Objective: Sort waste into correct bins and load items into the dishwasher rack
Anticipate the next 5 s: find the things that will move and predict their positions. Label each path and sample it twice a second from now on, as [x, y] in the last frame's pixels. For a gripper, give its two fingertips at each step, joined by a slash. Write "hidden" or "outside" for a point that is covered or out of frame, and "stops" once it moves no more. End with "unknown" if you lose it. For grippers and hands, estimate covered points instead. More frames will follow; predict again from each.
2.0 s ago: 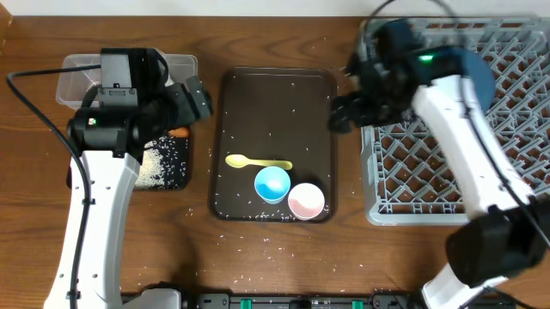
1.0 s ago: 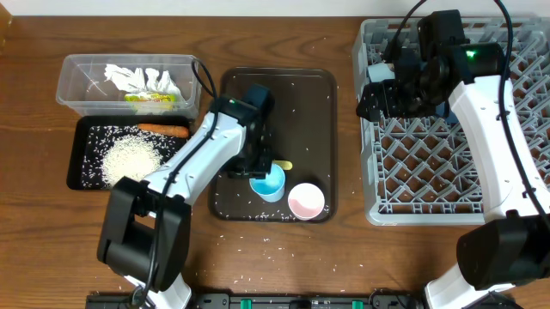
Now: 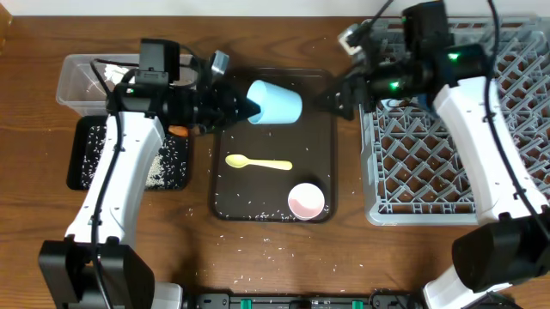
light blue cup: [274, 102] [283, 92] [287, 89] [319, 100] [397, 130] [414, 155] [392, 167] stops
pink cup: [306, 201] [306, 201] [306, 201] [306, 201] [306, 201] [306, 201] [306, 201] [306, 201] [304, 196] [289, 163] [269, 112]
robot's left gripper: [258, 110]/[259, 109] [271, 97]/[271, 97] [271, 99]/[272, 96] [269, 100]/[273, 91] [237, 114]/[252, 106] [205, 124]/[225, 118] [226, 133]/[247, 131] [265, 162]/[288, 164] [292, 194]/[297, 195] [270, 157]/[271, 157] [247, 111]/[248, 111]
robot's right gripper: [310, 104]/[325, 87] [295, 108]/[297, 82] [294, 102]/[292, 84] [319, 85]/[324, 73] [402, 130]/[428, 132] [408, 149]/[434, 151] [380, 160]/[424, 162] [392, 107]/[440, 108] [392, 106]/[440, 107] [351, 86]/[385, 81] [302, 100]/[309, 72]

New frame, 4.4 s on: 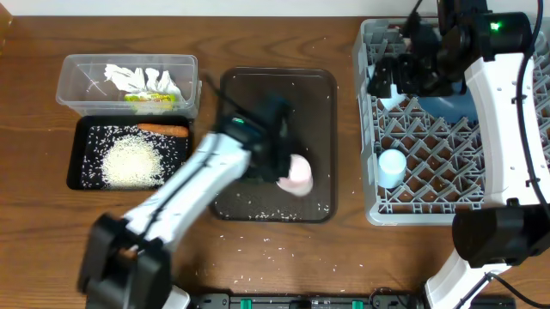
pink cup: [294, 175] [270, 112] [263, 109] [260, 106] [260, 105] [318, 105] [413, 121] [431, 156] [426, 169] stops
robot's left gripper: [276, 173]/[277, 173] [251, 116]/[251, 116] [242, 109]/[242, 109] [244, 110]/[244, 109] [244, 110]/[244, 110] [239, 110]/[243, 104] [203, 118]/[219, 112] [193, 124]/[211, 117] [192, 127]/[210, 121] [149, 128]/[177, 114] [111, 137]/[146, 113]
robot's right gripper: [364, 88]/[404, 87] [308, 95]/[321, 72] [280, 115]/[271, 75] [269, 116]/[261, 90] [262, 123]/[255, 100] [305, 93]/[311, 81] [430, 124]/[456, 126] [418, 155]/[442, 158] [406, 146]/[451, 153] [298, 114]/[331, 94] [261, 163]/[271, 138]

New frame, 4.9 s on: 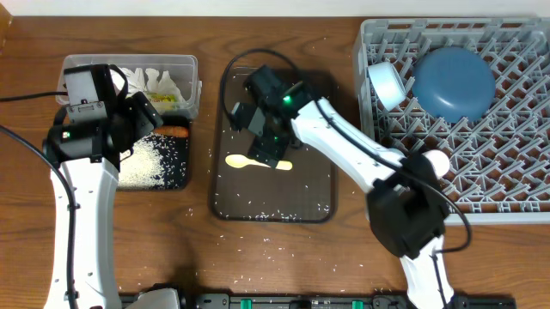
yellow spoon: [258, 162] [258, 162] [259, 163] [273, 153] [323, 90] [389, 80] [429, 88] [425, 85] [415, 96] [406, 106] [406, 106]
robot's right gripper: [260, 160]/[272, 134] [257, 168]/[263, 147] [256, 162]/[256, 161] [261, 157]/[261, 157] [338, 81]/[338, 81] [383, 79]/[384, 79] [429, 86]/[429, 86] [424, 80]/[428, 80] [408, 77]/[435, 77] [384, 81]/[423, 81] [390, 67]/[446, 69]

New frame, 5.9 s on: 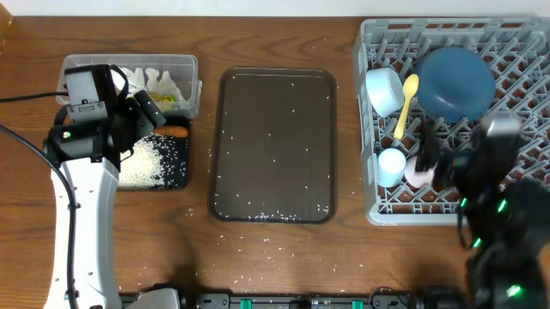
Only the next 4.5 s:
robot's left gripper: [109, 139]/[148, 112] [109, 139]/[148, 112] [109, 139]/[148, 112] [109, 139]/[148, 112] [109, 122]/[153, 99] [137, 145]/[185, 140] [147, 172]/[193, 169] [153, 176]/[197, 175] stops
robot's right gripper: [420, 130]/[477, 125] [400, 174]/[448, 171] stops

